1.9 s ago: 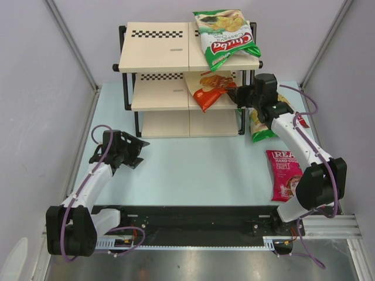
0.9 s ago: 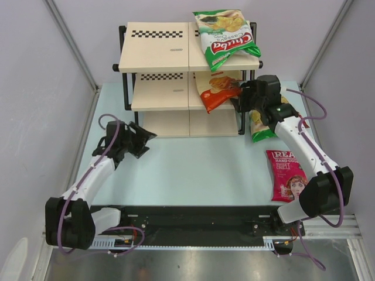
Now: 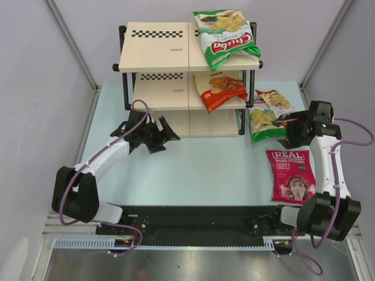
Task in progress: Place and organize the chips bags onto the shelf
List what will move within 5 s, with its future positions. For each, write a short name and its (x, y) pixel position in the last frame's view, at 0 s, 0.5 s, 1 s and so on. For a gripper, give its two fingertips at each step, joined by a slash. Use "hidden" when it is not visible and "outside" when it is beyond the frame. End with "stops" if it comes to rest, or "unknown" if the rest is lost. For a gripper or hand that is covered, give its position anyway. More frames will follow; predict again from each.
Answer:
green Chuba chips bag: (264, 119) (264, 119) (263, 119) (260, 119) (262, 123) (266, 135) (251, 150) (237, 157) (231, 159) (236, 165) (227, 163)
robot's left gripper: (166, 148)/(179, 139) (165, 149)/(178, 140) (165, 150)/(178, 141) (165, 149)/(178, 140) (165, 149)/(178, 140) (169, 151)/(182, 142) (180, 160)/(191, 151) (188, 169)/(198, 159) (189, 169)/(200, 159) (196, 167)/(207, 157) (196, 166)/(208, 157)
robot's right gripper: (277, 121)/(279, 140) (267, 124)/(272, 141) (264, 120)/(269, 137) (262, 128)/(264, 134) (266, 134)/(267, 134) (274, 146)/(274, 147) (257, 155)/(257, 155) (242, 163)/(242, 163) (239, 149)/(246, 165) (260, 153)/(266, 169) (249, 155)/(259, 167)

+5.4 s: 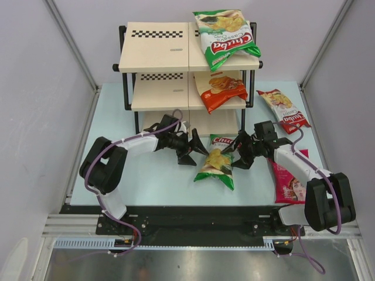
green Chuba chips bag: (218, 160) (219, 162) (219, 163) (226, 157) (229, 150) (221, 149) (220, 148) (219, 147) (218, 149) (217, 151) (196, 156)
robot's left gripper: (197, 164)/(208, 155) (195, 164)/(207, 155) (193, 164)/(206, 156) (185, 164)/(197, 153) (185, 167)/(194, 152) (197, 176)/(205, 160) (200, 167)/(206, 151) (206, 163)/(211, 147) (209, 158)/(211, 150) (206, 153)/(206, 152) (181, 158)/(182, 157)
robot's right gripper: (223, 152)/(231, 164) (226, 152)/(236, 164) (223, 160)/(227, 164) (231, 156)/(231, 156) (238, 151)/(238, 151) (230, 149)/(230, 149) (227, 150)/(227, 150) (223, 149)/(223, 149) (222, 150)/(222, 150) (229, 141)/(230, 154) (252, 139)/(252, 152)

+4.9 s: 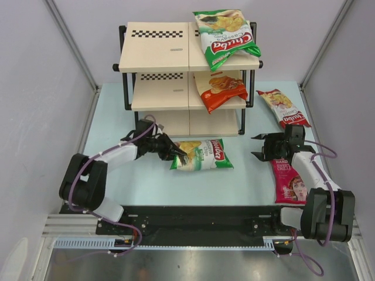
green Chuba chips bag: (200, 155) (183, 149) (175, 124) (169, 112) (165, 109) (160, 109) (161, 94) (149, 83) (157, 76) (164, 79) (164, 81)
robot's left gripper: (185, 156)/(186, 155) (168, 146)/(169, 145) (150, 127)/(151, 126) (147, 118)/(147, 118) (144, 121)/(144, 120) (143, 121)/(143, 120) (141, 102)/(142, 101) (142, 95)/(142, 94) (154, 85)/(154, 83) (162, 95)/(163, 88) (152, 104)/(157, 85)
robot's right gripper: (252, 139)/(252, 152) (252, 141)/(251, 152) (249, 130)/(249, 141) (250, 132)/(250, 143) (249, 132)/(250, 143) (247, 131)/(247, 142) (246, 134)/(246, 144) (246, 128)/(247, 139) stops

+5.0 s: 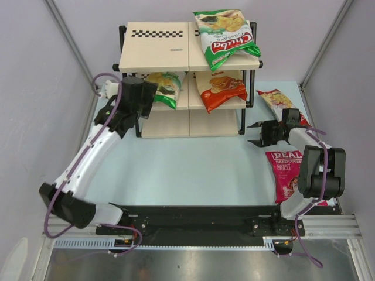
green Chuba chips bag: (163, 81) (162, 82) (161, 82) (161, 82) (161, 82) (162, 82) (162, 81) (163, 80) (167, 69) (168, 73) (168, 74)
red and white Chuba chips bag: (284, 111) (284, 111) (284, 111) (284, 111) (284, 111) (280, 116) (276, 123) (270, 131) (250, 155) stops
robot's left gripper: (150, 103)/(156, 84) (137, 114)/(147, 98) (149, 139)/(166, 137) (157, 157)/(173, 158) (157, 154)/(174, 154) (158, 154)/(174, 154) (160, 153)/(176, 152) (171, 147)/(186, 146) (177, 135)/(193, 134) (175, 142)/(191, 141) (177, 137)/(192, 137)
robot's right gripper: (248, 128)/(249, 140) (254, 118)/(256, 129) (286, 124)/(291, 138) (294, 123)/(298, 137) (289, 123)/(292, 136) (283, 132)/(283, 132) (273, 125)/(273, 125) (268, 138)/(268, 138) (269, 135)/(275, 148) (266, 132)/(275, 144) (267, 130)/(275, 143)

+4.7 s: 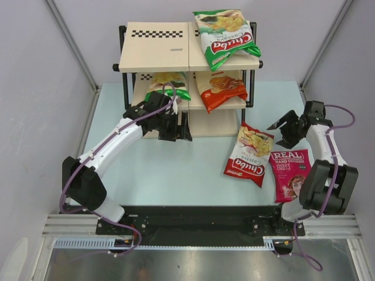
red and white Chuba chips bag: (250, 155) (250, 155) (250, 155) (246, 156) (228, 160) (223, 159) (225, 159) (227, 157) (224, 156) (221, 155) (216, 157)
robot's left gripper: (176, 140)/(191, 140) (180, 136)/(194, 136) (179, 136)/(194, 136) (182, 156)/(195, 156) (181, 158)/(194, 158) (176, 163)/(189, 163) (174, 166)/(188, 166) (178, 182)/(191, 179) (183, 188)/(194, 178) (193, 178)/(203, 167) (204, 172)/(211, 159)
robot's right gripper: (268, 129)/(276, 142) (268, 134)/(276, 146) (260, 140)/(269, 150) (259, 148)/(259, 148) (239, 148)/(239, 148) (238, 139)/(242, 152) (236, 155)/(246, 166) (237, 160)/(238, 160) (231, 161)/(231, 161) (227, 159)/(227, 159) (223, 163)/(223, 164)

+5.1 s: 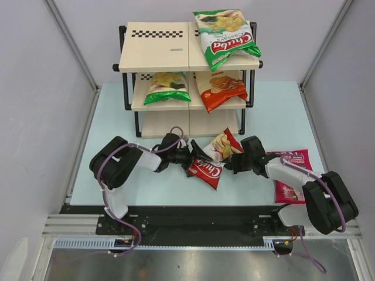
red and white Chuba chips bag: (215, 158) (216, 156) (210, 153) (198, 140) (187, 139) (179, 125) (166, 108) stops
robot's left gripper: (205, 173)/(213, 160) (208, 170)/(214, 162) (205, 161)/(205, 161) (194, 147)/(194, 147) (183, 148)/(183, 148) (173, 129)/(173, 129) (166, 112)/(166, 112) (166, 124)/(167, 116) (164, 136)/(170, 123) (155, 145)/(164, 134) (153, 148)/(165, 140)
robot's right gripper: (220, 163)/(220, 164) (219, 160)/(219, 160) (227, 148)/(227, 160) (240, 146)/(239, 159) (239, 147)/(238, 160) (241, 146)/(240, 158) (241, 142)/(240, 154) (243, 141)/(242, 153) (255, 135)/(252, 147) (276, 126)/(275, 138) (299, 140)/(303, 155)

